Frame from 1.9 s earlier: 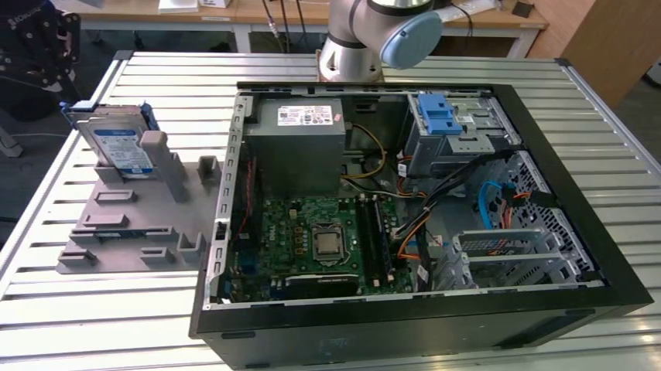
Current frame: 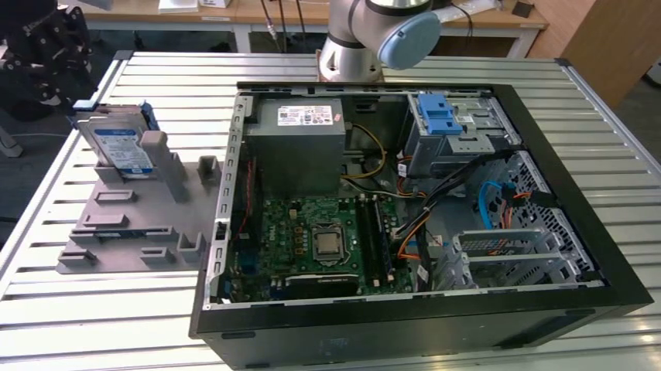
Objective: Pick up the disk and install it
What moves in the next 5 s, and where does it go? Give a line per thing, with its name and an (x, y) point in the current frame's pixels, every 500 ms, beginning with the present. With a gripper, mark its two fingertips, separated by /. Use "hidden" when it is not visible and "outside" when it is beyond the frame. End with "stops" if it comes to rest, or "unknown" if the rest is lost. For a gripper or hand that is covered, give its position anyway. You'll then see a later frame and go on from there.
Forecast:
gripper: (87, 93)/(68, 114) (87, 93)/(69, 117) (87, 94)/(70, 117) (86, 96)/(70, 119) (87, 99)/(72, 122) (89, 101)/(75, 124) (92, 105)/(78, 128) (93, 109)/(82, 128) (95, 110)/(83, 129) stops

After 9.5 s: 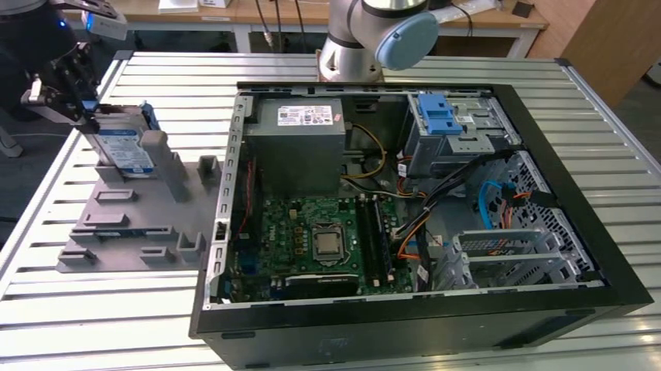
hard disk in blue caddy: (124, 141) (124, 140) (123, 138) (122, 135) (120, 132) (119, 129) (118, 127) (116, 125) (115, 123) stops
gripper: (97, 120)/(90, 132) (97, 119)/(89, 132) (95, 117)/(88, 129) (93, 114)/(86, 126) (91, 111)/(84, 123) (89, 107)/(81, 120) (87, 104)/(79, 117) (86, 103)/(78, 115) (84, 100)/(77, 113) (83, 98)/(75, 110) (81, 96)/(73, 108)

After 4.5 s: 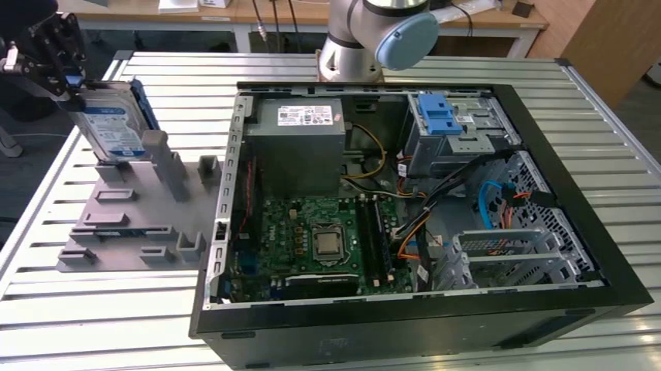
hard disk in blue caddy: (114, 122) (113, 119) (111, 117) (109, 114) (108, 112) (107, 110) (106, 108) (105, 106) (103, 104) (102, 102) (100, 98)
gripper: (83, 98)/(75, 110) (81, 96)/(73, 108) (80, 93)/(71, 105) (78, 91)/(70, 103) (77, 88)/(68, 101) (75, 85)/(66, 98) (73, 83)/(64, 95) (72, 81)/(63, 93) (70, 78)/(61, 91) (69, 76)/(60, 88) (67, 73)/(58, 86)

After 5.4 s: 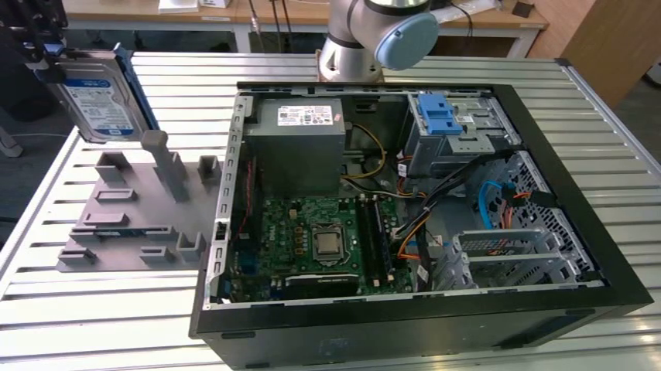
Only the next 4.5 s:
hard disk in blue caddy: (99, 96) (97, 92) (96, 89) (94, 86) (92, 82) (91, 79) (88, 74) (86, 70) (84, 66) (82, 63)
gripper: (65, 70)/(55, 82) (61, 65)/(52, 77) (59, 61)/(49, 73) (56, 57)/(46, 69) (54, 53)/(44, 65) (52, 49)/(41, 62) (49, 45)/(38, 57) (46, 40)/(35, 52) (43, 36)/(32, 48) (40, 31)/(29, 43)

